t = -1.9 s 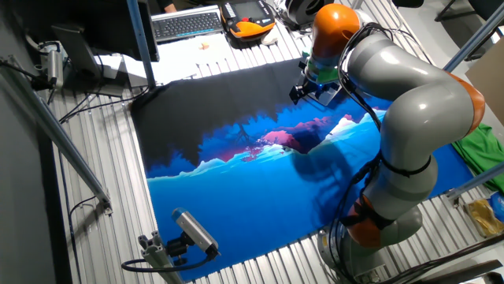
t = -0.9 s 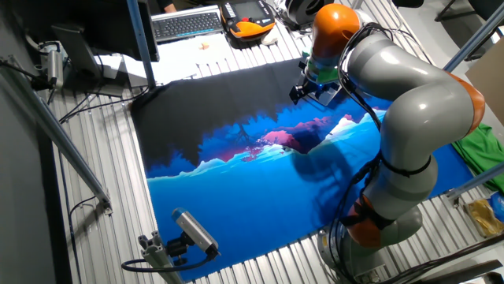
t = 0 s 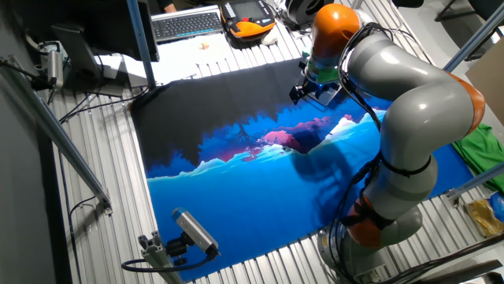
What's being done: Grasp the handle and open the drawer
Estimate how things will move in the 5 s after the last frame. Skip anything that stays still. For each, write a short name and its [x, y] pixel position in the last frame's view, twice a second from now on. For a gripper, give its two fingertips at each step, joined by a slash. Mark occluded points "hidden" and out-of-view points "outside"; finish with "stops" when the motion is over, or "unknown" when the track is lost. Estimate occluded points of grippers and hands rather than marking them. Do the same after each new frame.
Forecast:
gripper: [294, 102]/[314, 97] [294, 102]/[314, 97] [294, 102]/[314, 97] [298, 101]/[310, 100] [302, 101]/[306, 101] [304, 101]/[304, 101] [304, 101]/[304, 101] [304, 101]/[304, 101] [306, 97]/[306, 97] stops

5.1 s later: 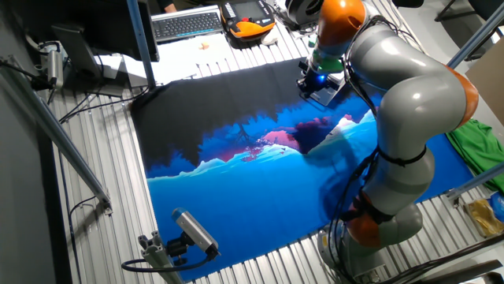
gripper: [305, 96]/[305, 96] [305, 95]/[305, 95] [305, 95]/[305, 95] [304, 95]/[304, 95] [302, 91]/[302, 91] [303, 88]/[303, 88] [302, 84]/[302, 84] [302, 83]/[302, 83] [303, 81]/[303, 81] stops

